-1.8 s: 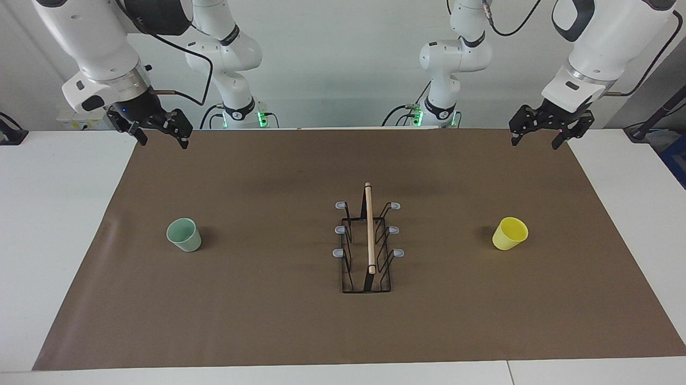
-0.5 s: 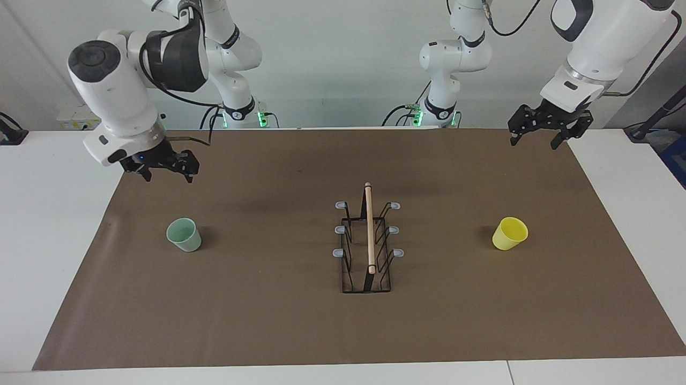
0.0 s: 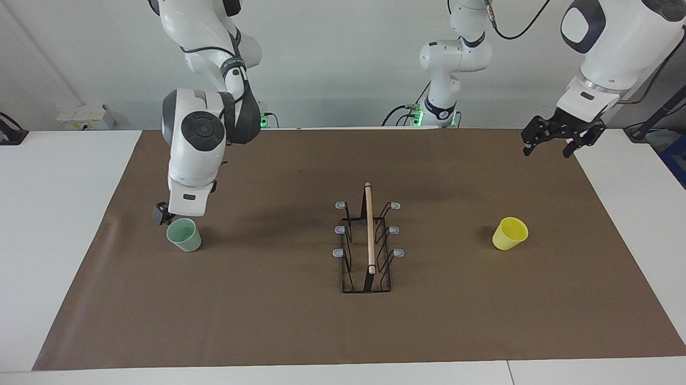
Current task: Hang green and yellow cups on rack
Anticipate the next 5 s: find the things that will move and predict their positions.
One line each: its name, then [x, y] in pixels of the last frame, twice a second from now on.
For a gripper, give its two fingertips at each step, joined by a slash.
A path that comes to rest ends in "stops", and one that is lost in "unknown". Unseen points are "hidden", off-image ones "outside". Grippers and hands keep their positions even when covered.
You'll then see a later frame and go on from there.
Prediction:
green cup: [184, 234] [184, 234] [184, 234] [184, 234] [183, 234] [179, 234] [175, 234] [178, 227] [193, 218] [222, 212] [264, 213]
robot's left gripper: [528, 152]/[565, 154] [539, 191]/[573, 191] [530, 213]/[557, 214] [542, 229]/[556, 225] [546, 227]/[553, 218] [551, 233]/[546, 216] [544, 236]/[532, 215] [533, 242]/[514, 220] [528, 241]/[506, 220] stops
robot's right gripper: [167, 221]/[197, 202] [194, 233]/[201, 205] [203, 236]/[205, 210] [203, 239]/[201, 215] [196, 243]/[192, 219] [185, 248]/[181, 224] [179, 249]/[176, 230] [175, 247]/[180, 230] [187, 226]/[201, 211] [214, 223]/[234, 208] [255, 226]/[277, 211]

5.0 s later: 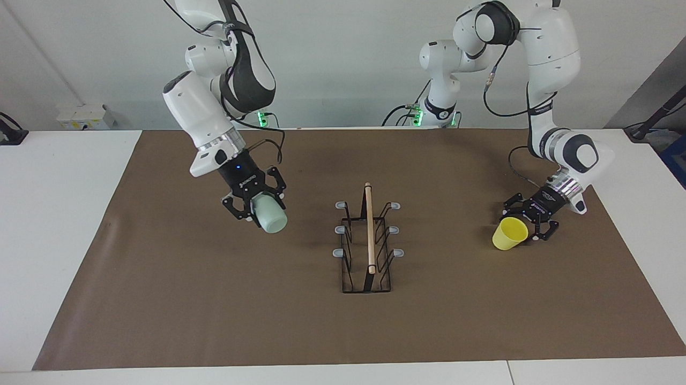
green cup: [268, 213] [291, 196] [310, 182] [319, 182] [328, 183] [334, 192] [338, 193] [340, 193] [339, 197] [338, 201] [341, 213]
yellow cup: [509, 233] [509, 233] [509, 233] [506, 234] [514, 232] [530, 223] [539, 210] [527, 199] [511, 194] [493, 188] [469, 179]
robot's left gripper: [526, 243]/[502, 223] [517, 253]/[493, 233] [515, 253]/[490, 233] [509, 254]/[485, 234] [514, 251]/[495, 237] [536, 246]/[517, 233] [551, 231]/[534, 218] [537, 220]/[527, 207] [519, 215]/[515, 201] [499, 208]/[500, 195] [473, 200]/[480, 186]
robot's right gripper: [260, 226]/[282, 210] [293, 211]/[313, 193] [307, 195]/[326, 176] [317, 196]/[334, 176] [328, 197]/[344, 176] [333, 200]/[348, 180] [335, 205]/[349, 185] [338, 204]/[352, 184] [338, 208]/[352, 188] [337, 212]/[351, 192] [332, 214]/[351, 189]

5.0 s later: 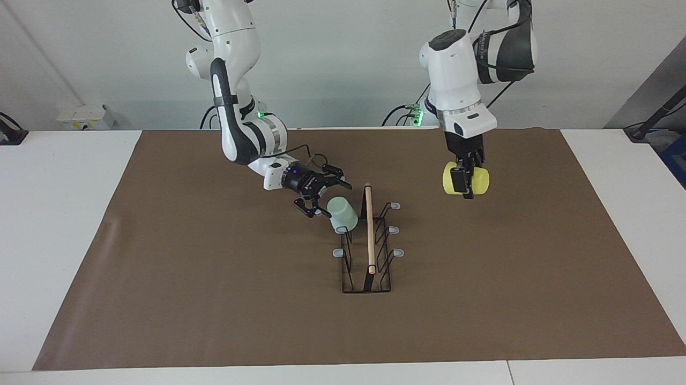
yellow cup: [466, 179] [436, 174] [422, 177] [411, 190] [401, 199] [396, 198] [393, 206] [389, 215] stops
robot's left gripper: [471, 199]/[478, 185] [442, 189]/[451, 176] [427, 192]/[436, 179] [418, 211]/[427, 196] [406, 215]/[416, 200] [401, 214]/[412, 199] [394, 213]/[409, 192] [392, 205]/[409, 183] [421, 193]/[445, 167] [468, 190]/[503, 173] [514, 160]/[553, 159]
robot's right gripper: [332, 215]/[350, 189] [301, 223]/[325, 199] [260, 228]/[286, 205] [206, 237]/[234, 216] [168, 242]/[197, 223] [143, 238]/[174, 218] [122, 231]/[156, 212] [120, 214]/[160, 198] [141, 180]/[182, 175] [146, 148]/[183, 149] [144, 147]/[182, 146]

